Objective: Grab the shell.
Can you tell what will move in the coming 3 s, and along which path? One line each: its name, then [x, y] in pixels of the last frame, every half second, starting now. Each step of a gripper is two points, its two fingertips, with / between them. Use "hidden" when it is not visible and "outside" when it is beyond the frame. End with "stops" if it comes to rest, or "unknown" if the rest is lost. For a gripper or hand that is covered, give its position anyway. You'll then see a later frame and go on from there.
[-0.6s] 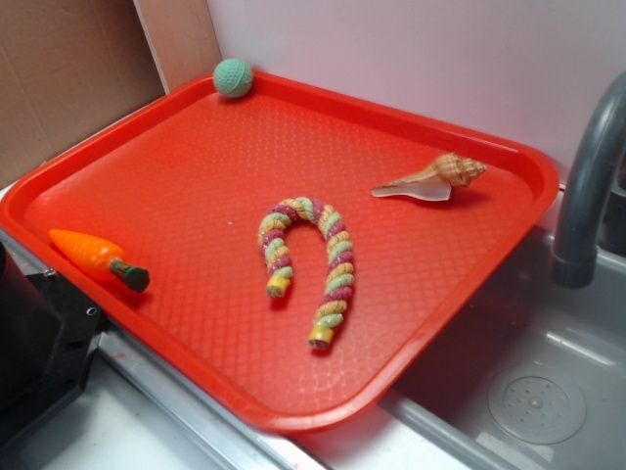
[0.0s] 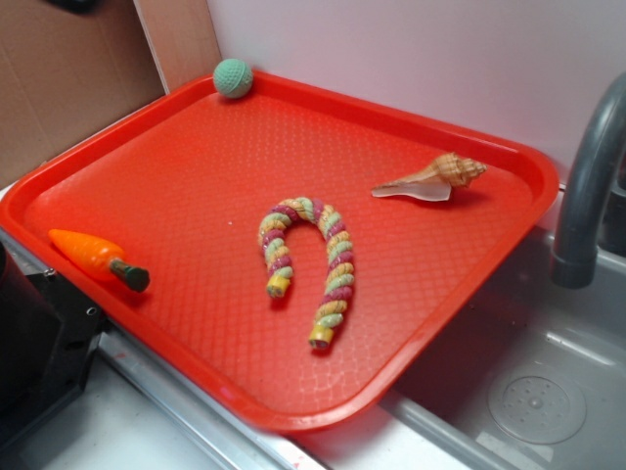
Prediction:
tan spiral seashell: [435, 178] [435, 178] [435, 178] [436, 179] [437, 179] [429, 182] [332, 169]
robot's right gripper: outside/[91, 7] [220, 31]/[254, 61] [247, 39]/[280, 71] [350, 92]/[383, 131] [444, 134]/[469, 178] [476, 171]/[493, 218] [394, 165]/[407, 188]

